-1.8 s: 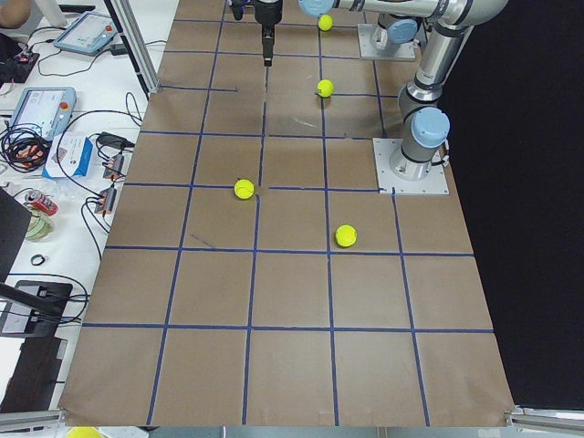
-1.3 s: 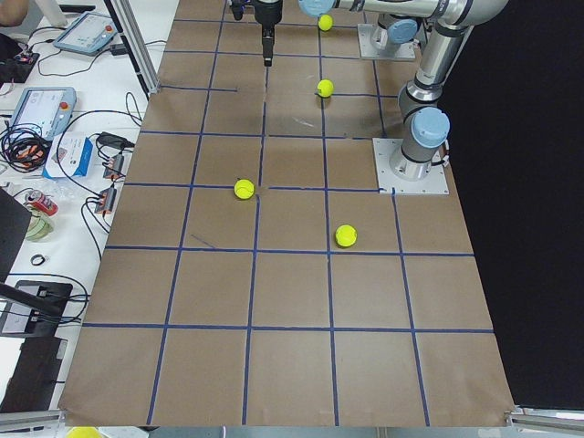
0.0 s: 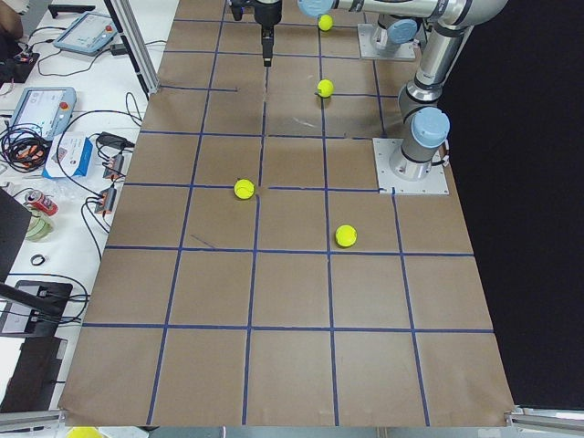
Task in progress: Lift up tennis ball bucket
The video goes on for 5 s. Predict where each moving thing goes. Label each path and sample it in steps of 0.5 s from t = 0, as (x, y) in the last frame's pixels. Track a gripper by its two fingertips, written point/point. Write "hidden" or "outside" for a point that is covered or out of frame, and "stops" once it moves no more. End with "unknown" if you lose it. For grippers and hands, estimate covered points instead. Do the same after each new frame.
robot's right gripper: outside outside outside outside outside (243, 1)/outside (248, 6)/outside (254, 9)/outside (251, 4)/outside (241, 18)/(238, 14) (236, 48)/(229, 44)

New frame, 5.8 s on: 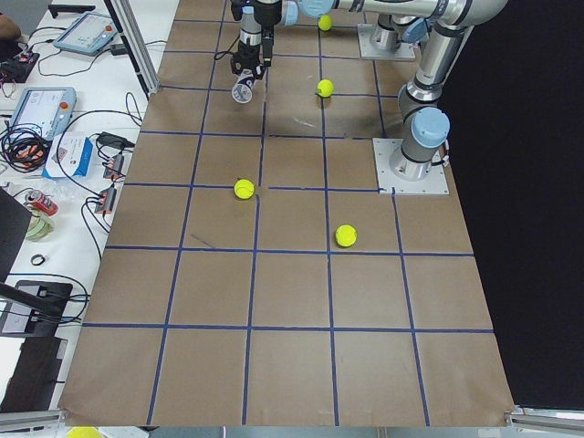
clear tennis ball can with white label: (244, 86) (244, 90) (244, 93) (245, 97) hidden hidden hidden hidden hidden (232, 92) (229, 80)
robot's left gripper: (268, 66)/(268, 48) (268, 66)/(268, 48) (268, 66)/(268, 48) (265, 69)/(265, 50) (246, 101)/(246, 81) (229, 117)/(229, 94) (229, 113)/(225, 89) (235, 110)/(229, 88) (232, 114)/(226, 92) (231, 111)/(227, 93) (228, 82)/(228, 80)
robot's right gripper: (253, 86)/(243, 84) (262, 94)/(249, 92) (261, 82)/(240, 75) (262, 45)/(242, 37) outside outside outside stops

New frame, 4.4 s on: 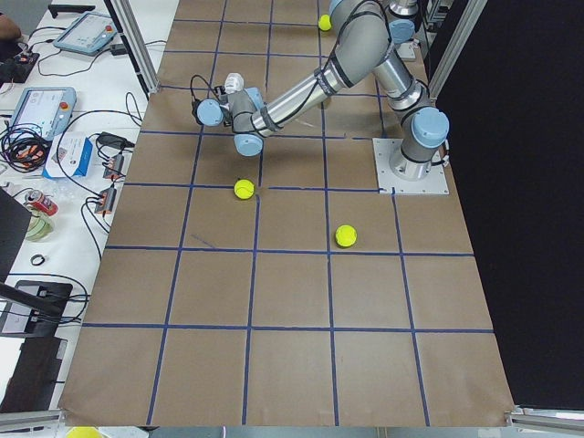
clear tennis ball can with white label: (233, 95) (230, 83) (227, 72) (224, 72) (222, 82) (224, 86) (224, 89) stops
robot's left gripper: (231, 113)/(227, 95) (229, 92)/(228, 86) (226, 61)/(226, 60) (223, 53)/(223, 52) (226, 59)/(227, 58) (228, 68)/(228, 67) (229, 69)/(230, 68) (229, 65)/(234, 61) (231, 53)/(244, 41) (250, 53)/(258, 39) (273, 68)/(275, 51)

